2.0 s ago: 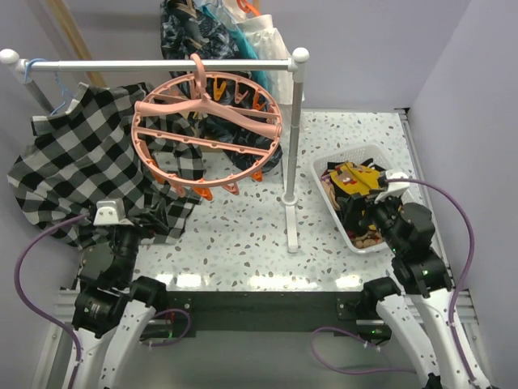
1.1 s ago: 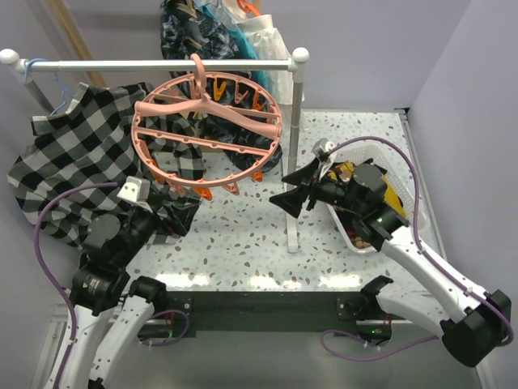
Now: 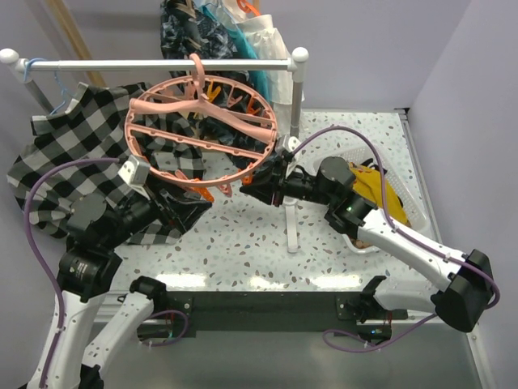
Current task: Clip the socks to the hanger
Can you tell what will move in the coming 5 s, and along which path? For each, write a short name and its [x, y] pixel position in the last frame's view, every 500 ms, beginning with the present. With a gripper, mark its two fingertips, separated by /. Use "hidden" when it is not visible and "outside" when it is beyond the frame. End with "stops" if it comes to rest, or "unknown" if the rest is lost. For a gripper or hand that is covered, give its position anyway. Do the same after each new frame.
pink round clip hanger: [201, 128] [202, 126] [204, 125] [202, 122] [204, 116] [208, 112] [210, 114] [209, 120] [208, 125] stops
robot's left gripper: [191, 185]/[210, 201] [191, 179]/[208, 198] [180, 191]/[200, 209] [202, 187]/[214, 201] [211, 179]/[220, 192] [203, 176]/[218, 187] [198, 179]/[216, 190] [191, 178]/[211, 192] [177, 187]/[201, 200] [171, 187]/[196, 199] [173, 184]/[197, 196]
robot's right gripper: [241, 187]/[241, 184] [237, 182]/[238, 179] [242, 182]/[244, 179] [244, 178]/[246, 176] [241, 179]/[243, 176] [243, 179]/[245, 176] [245, 179]/[258, 164] [243, 172]/[257, 159] [259, 162]/[274, 153] [264, 180]/[278, 166] [248, 189]/[259, 173]

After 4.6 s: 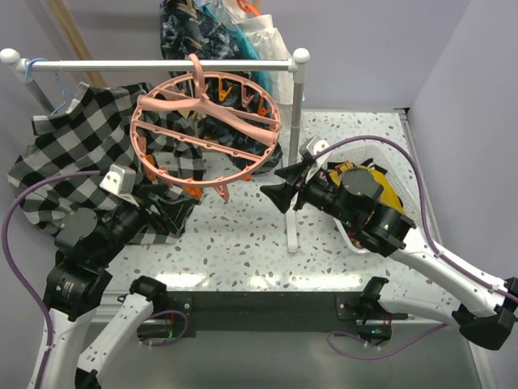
pink round clip hanger: [206, 127] [208, 126] [210, 124] [205, 124] [193, 120] [197, 120] [204, 118] [212, 116] [217, 114] [212, 112] [214, 110]
robot's left gripper: [168, 185]/[193, 197] [176, 182]/[199, 195] [189, 177]/[207, 191] [171, 184]/[193, 198] [175, 195]/[194, 204] [194, 188]/[205, 196] [202, 181]/[212, 188] [205, 180]/[217, 186] [219, 181]/[232, 186] [210, 175]/[224, 176] [211, 172]/[225, 173]
robot's right gripper: [261, 186]/[274, 171] [243, 189]/[254, 173] [246, 178]/[251, 172] [243, 174]/[245, 171] [228, 185]/[229, 182] [219, 188]/[221, 186] [220, 187]/[222, 184] [219, 189]/[221, 186] [221, 186]/[223, 184] stops

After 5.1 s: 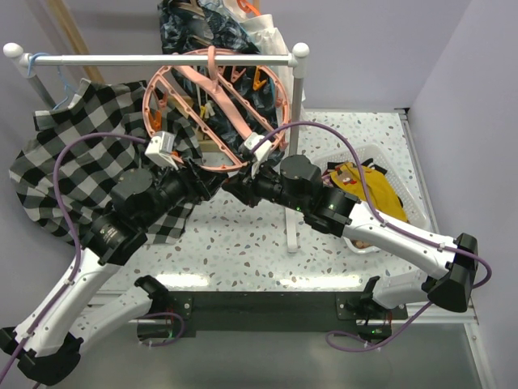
yellow sock: [365, 193] [365, 193] [365, 193] [365, 193] [363, 195] [363, 197] [363, 198] [360, 195] [352, 197] [305, 207] [256, 220]
robot's right gripper: [223, 185]/[225, 182] [223, 185]/[225, 183] [222, 189]/[227, 182] [275, 192]/[289, 182] [336, 177]/[348, 177] [335, 172]/[345, 172] [340, 176]/[340, 176] [344, 166]/[344, 166] [336, 175]/[336, 175] [299, 193]/[299, 193] [259, 208]/[259, 208]

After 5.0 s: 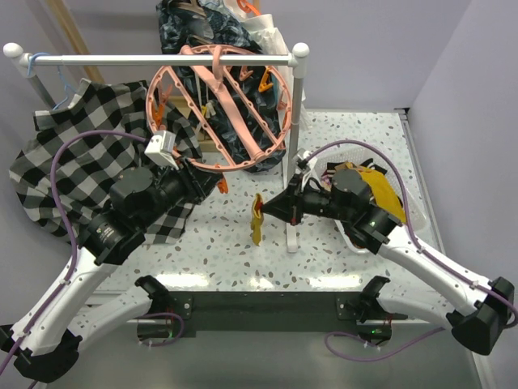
pink round clip hanger: [219, 108] [219, 108] [219, 108] [219, 108] [219, 108] [218, 111] [216, 115] [205, 121] [202, 123] [215, 117] [216, 116]
yellow sock: [257, 220] [250, 216] [241, 209] [242, 208] [241, 208] [238, 206] [222, 208] [221, 210] [209, 214] [221, 210] [242, 206]
robot's left gripper: [215, 173]/[220, 173] [216, 173]/[221, 173] [218, 173]/[222, 173] [219, 174]/[223, 174] [218, 174]/[223, 174] [216, 174]/[222, 175] [203, 173]/[223, 176] [175, 177]/[198, 183] [165, 177]/[190, 184] [194, 174]/[216, 184] [201, 173]/[221, 185]
robot's right gripper: [261, 207]/[261, 207] [245, 201]/[245, 201] [238, 194]/[238, 194] [236, 192]/[236, 192] [234, 189]/[234, 189] [234, 185]/[234, 185] [239, 180]/[245, 175] [262, 156]/[273, 152] [271, 148]/[288, 142] [262, 159]/[282, 142] [262, 152]/[284, 136]

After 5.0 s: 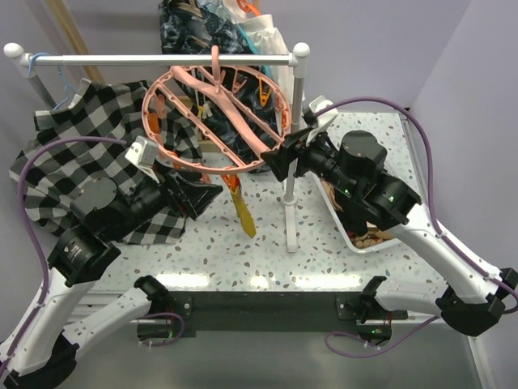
yellow sock: [242, 207] [243, 203] [257, 211] [246, 211] [255, 216] [252, 206] [248, 205] [252, 207] [249, 206] [248, 207] [243, 206]
robot's left gripper: [201, 173]/[221, 185] [190, 172]/[211, 183] [197, 177]/[214, 185] [202, 191]/[218, 199] [209, 188]/[226, 193] [213, 179]/[227, 183] [217, 178]/[227, 181] [216, 176]/[226, 180] [217, 175]/[224, 178] [216, 176]/[222, 178] [212, 178]/[218, 180]
robot's right gripper: [262, 152]/[284, 136] [270, 146]/[295, 131] [269, 147]/[293, 132] [267, 149]/[291, 133] [266, 149]/[289, 132] [264, 148]/[288, 132] [263, 148]/[286, 132] [261, 152]/[284, 135] [262, 155]/[284, 139] [283, 172]/[306, 159] [334, 165]/[359, 162]

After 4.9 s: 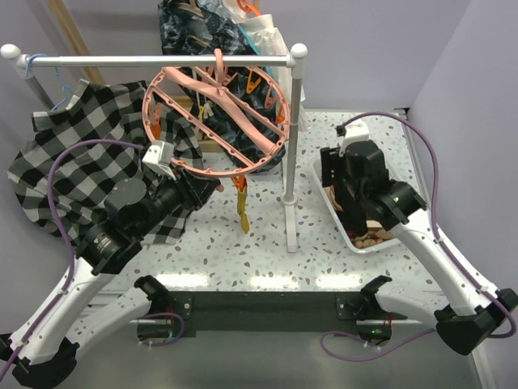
yellow sock: hidden [382, 194] [380, 194] [380, 194] [380, 194] [375, 197] [370, 200] [367, 203] stops
robot's right gripper: [324, 168]/[350, 163] [350, 164]/[369, 165] [352, 164]/[367, 166] [357, 169]/[357, 169] [353, 165]/[366, 167] [356, 179]/[357, 179] [349, 169]/[353, 169] [335, 183]/[347, 184] [331, 183]/[342, 185] [338, 185]/[338, 185] [328, 176]/[338, 177]

